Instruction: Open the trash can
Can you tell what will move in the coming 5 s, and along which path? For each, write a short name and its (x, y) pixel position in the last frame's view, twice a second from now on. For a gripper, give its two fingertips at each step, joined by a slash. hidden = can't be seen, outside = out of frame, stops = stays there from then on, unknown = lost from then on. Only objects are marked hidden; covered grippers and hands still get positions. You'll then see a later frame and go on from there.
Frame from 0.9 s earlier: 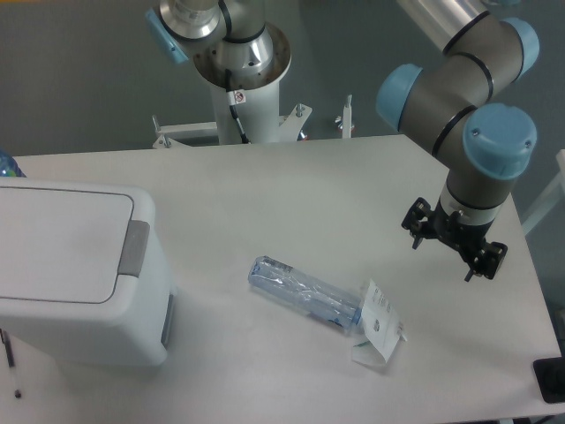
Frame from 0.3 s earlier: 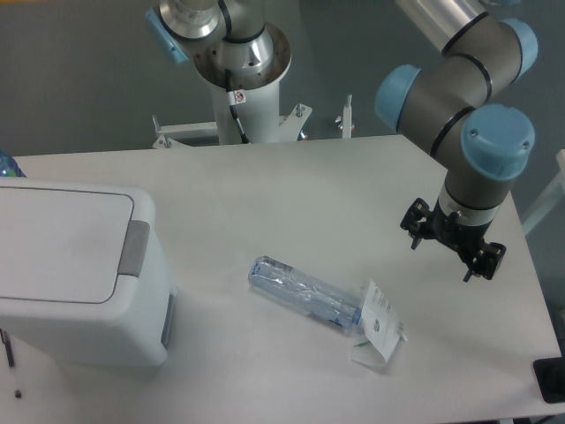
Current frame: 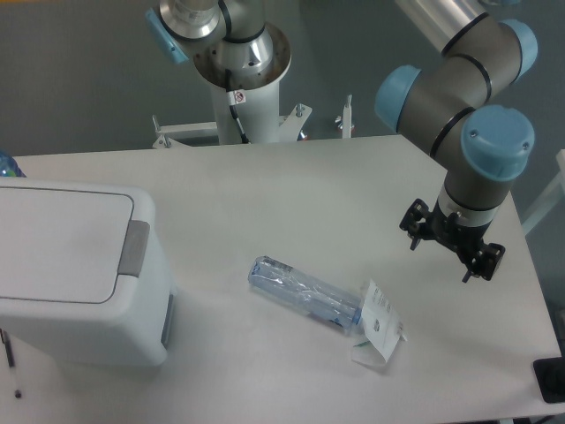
gripper: (466, 275)/(418, 245) (461, 276)/(410, 251) (451, 276)/(399, 254) (428, 274)/(376, 257) (380, 270)/(324, 256) (341, 267)/(281, 257) (282, 268)/(216, 254) (214, 265)/(148, 243) (219, 266)/(154, 246) (209, 268)/(145, 248) (208, 273)/(143, 254)

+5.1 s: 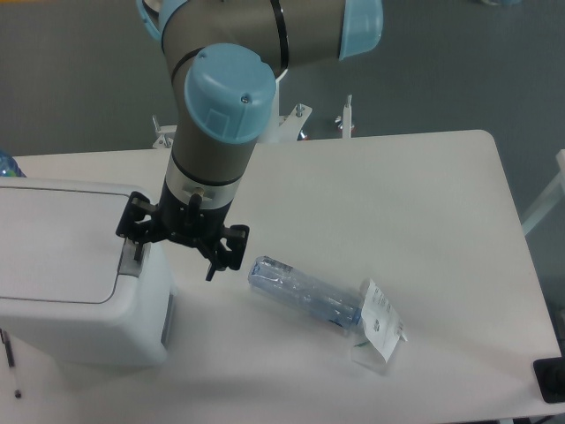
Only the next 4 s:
gripper: (208, 273)/(143, 254) (208, 273)/(144, 254) (208, 273)/(143, 254) (209, 280)/(143, 260) (281, 279)/(215, 265) (388, 282)/(330, 266) (440, 285)/(386, 261) (470, 291)/(419, 263) (466, 288)/(421, 252)

